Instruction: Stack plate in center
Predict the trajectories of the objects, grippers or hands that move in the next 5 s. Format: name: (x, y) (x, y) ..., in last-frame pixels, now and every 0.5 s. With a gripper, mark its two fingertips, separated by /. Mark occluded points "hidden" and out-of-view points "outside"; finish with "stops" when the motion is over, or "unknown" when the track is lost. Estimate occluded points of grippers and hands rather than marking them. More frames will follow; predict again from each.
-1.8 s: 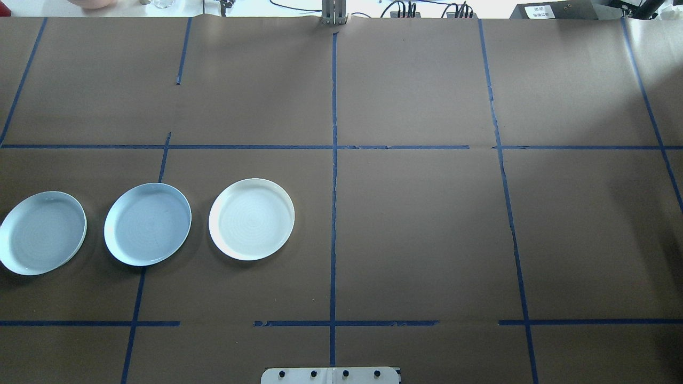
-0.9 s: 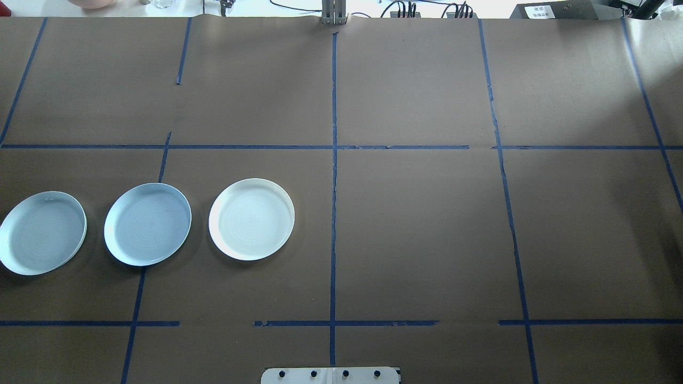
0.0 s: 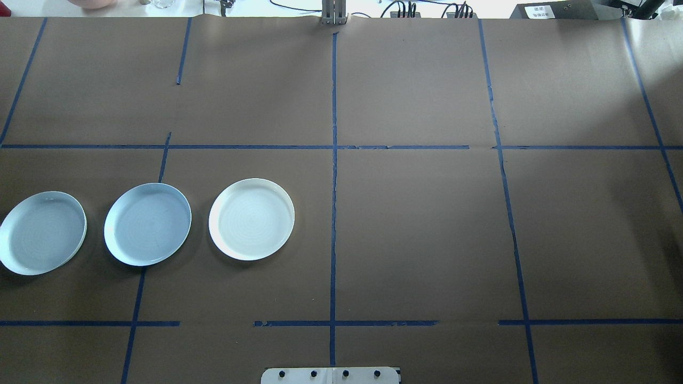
gripper: outside outside outside (9, 222)/(0, 239) (18, 232)/(0, 247) (19, 235)/(0, 249) (19, 237)/(0, 249) (17, 237)/(4, 244) (13, 237)/(9, 241) (7, 243)/(4, 246) (13, 231)/(9, 234)

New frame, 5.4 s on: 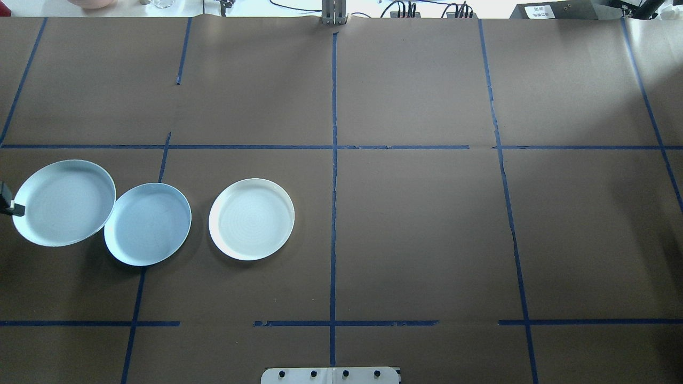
light blue plate: (64, 203) (107, 203) (127, 216) (142, 224) stops
gripper: (23, 210)/(20, 213) (68, 214)/(64, 217) (87, 226)/(84, 229) (99, 230)/(87, 237) (124, 215)/(91, 231) (171, 202)/(130, 222) (225, 206)/(185, 227) (237, 212)/(198, 231) (238, 222)/(205, 238) (233, 225)/(210, 236) (221, 224)/(218, 227)

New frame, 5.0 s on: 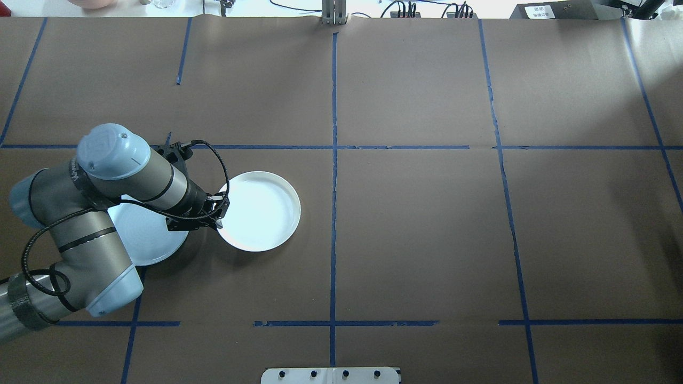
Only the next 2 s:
white plate: (257, 211) (224, 207) (155, 213) (130, 224) (141, 224)
gripper: (222, 224)/(219, 227) (183, 219)/(180, 222) (112, 220)/(109, 223) (85, 227)/(82, 231) (92, 223)/(65, 231)

